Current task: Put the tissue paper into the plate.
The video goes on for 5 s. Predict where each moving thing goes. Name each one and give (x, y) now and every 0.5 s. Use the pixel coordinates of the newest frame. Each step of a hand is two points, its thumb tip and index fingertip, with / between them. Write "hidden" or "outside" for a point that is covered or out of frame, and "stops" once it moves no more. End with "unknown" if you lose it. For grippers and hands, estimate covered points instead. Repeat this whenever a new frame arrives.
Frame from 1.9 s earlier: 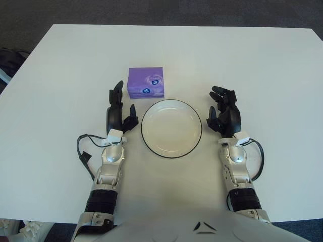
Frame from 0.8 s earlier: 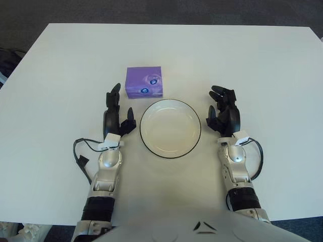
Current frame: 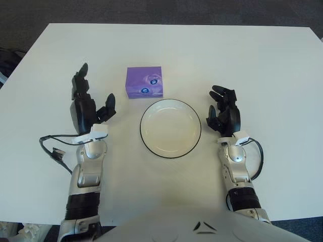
left robot hand: (112, 94)/(86, 64) (108, 83)/(77, 47) (121, 78)/(101, 42) (133, 74)/(124, 37) (141, 77)/(144, 41) (138, 86)/(147, 50) (132, 94)/(152, 60) (133, 96)/(155, 61) (135, 95)/(157, 59) (140, 93)/(159, 58) (146, 92)/(160, 57)
right robot hand: (211, 105)/(212, 87) (211, 105)/(213, 86) (212, 104)/(213, 85) (212, 102)/(213, 84) (211, 101)/(213, 83) (211, 101)/(213, 83) (211, 101)/(213, 82) (209, 100)/(212, 81) stops

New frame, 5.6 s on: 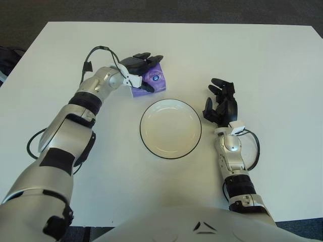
purple tissue pack: (147, 80) (145, 79) (143, 78) (140, 78) (136, 80) (134, 80) (134, 81) (135, 78) (136, 75) (137, 72) (138, 72)
left robot hand: (153, 91)/(162, 57) (150, 90)/(160, 58) (148, 89)/(157, 60) (145, 88)/(154, 62) (141, 88)/(150, 65) (139, 89)/(148, 65) (137, 90)/(149, 65) (138, 88)/(150, 62) (140, 86)/(151, 59) (141, 84)/(152, 57) (142, 83)/(154, 59)

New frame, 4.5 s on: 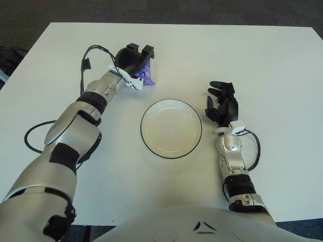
purple tissue pack: (137, 72) (138, 72) (147, 72) (155, 79) (159, 89) (162, 100) (163, 115) (165, 120) (166, 126) (167, 129) (169, 124)
left robot hand: (141, 84)/(152, 57) (142, 83)/(154, 59) (146, 85)/(163, 61) (149, 92)/(173, 68) (150, 103)/(180, 80) (150, 113)/(184, 92) (151, 128)/(186, 107) (152, 133)/(187, 114) (153, 138)/(188, 121) (155, 141)/(189, 126) (158, 137)/(190, 119)

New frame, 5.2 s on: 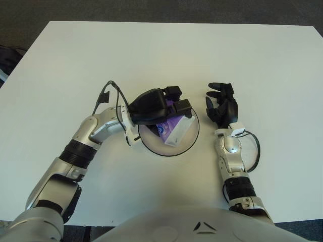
left robot hand: (159, 136)/(190, 117) (164, 138)/(191, 112) (167, 139)/(196, 106) (161, 140)/(196, 104) (159, 140)/(194, 101) (155, 134)/(189, 90) (148, 114)/(166, 66) (135, 90)/(134, 46) (124, 88)/(120, 50) (123, 93)/(117, 60) (125, 91)/(116, 60)
right robot hand: (207, 97)/(209, 85) (207, 97)/(209, 86) (209, 97)/(209, 88) (210, 95)/(209, 89) (210, 95)/(209, 88) (209, 94)/(208, 89) (208, 94)/(206, 91) stops

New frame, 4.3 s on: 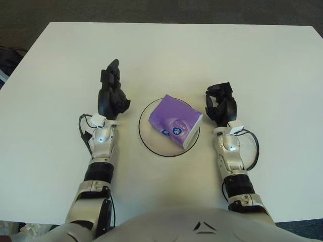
left robot hand: (123, 94)/(117, 59) (124, 92)/(116, 60) (126, 90)/(116, 60) (128, 89)/(116, 62) (131, 94)/(120, 72) (133, 99)/(124, 79) (133, 100)/(126, 79) (131, 98)/(125, 80) (129, 99)/(125, 81) stops

